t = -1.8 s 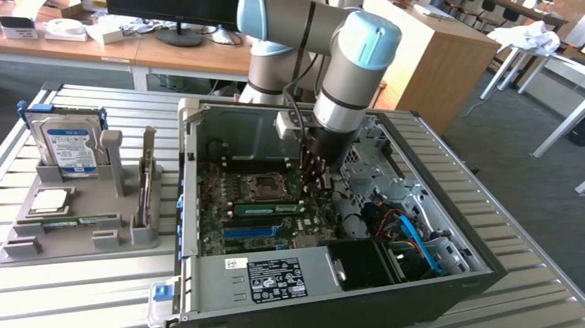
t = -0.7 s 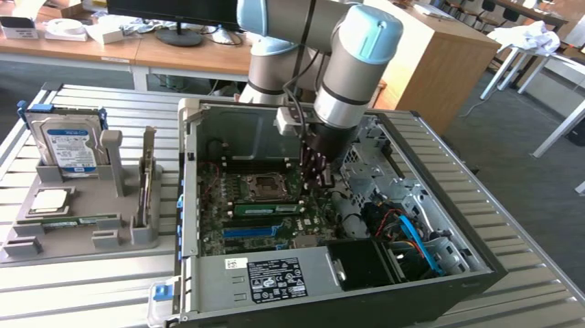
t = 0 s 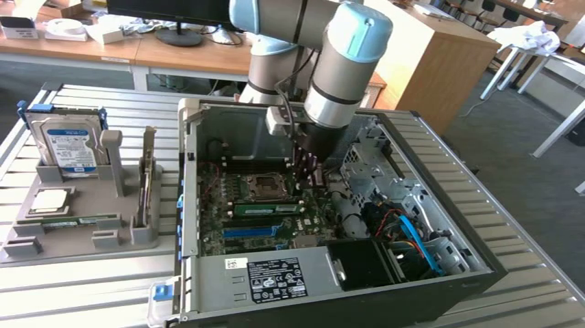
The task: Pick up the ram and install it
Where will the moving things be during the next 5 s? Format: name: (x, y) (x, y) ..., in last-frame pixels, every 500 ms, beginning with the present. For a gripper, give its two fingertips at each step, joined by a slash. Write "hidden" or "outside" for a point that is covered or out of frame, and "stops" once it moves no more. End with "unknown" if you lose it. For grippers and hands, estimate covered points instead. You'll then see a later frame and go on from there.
gripper: (296, 194)/(296, 194) (290, 195)/(290, 195) (284, 195)/(284, 195) (277, 195)/(277, 195) (272, 195)/(272, 195) (267, 196)/(267, 196) (263, 196)/(263, 196) stops

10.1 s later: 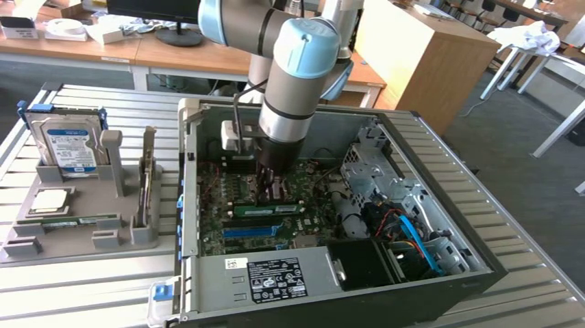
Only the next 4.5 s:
gripper: (260, 206)/(260, 206) (260, 206)/(260, 206) (260, 206)/(260, 206) (260, 207)/(260, 207) (260, 207)/(260, 207) (260, 205)/(260, 205) (261, 202)/(261, 202) (262, 198)/(262, 198) (263, 194)/(263, 195) (263, 191)/(263, 191)

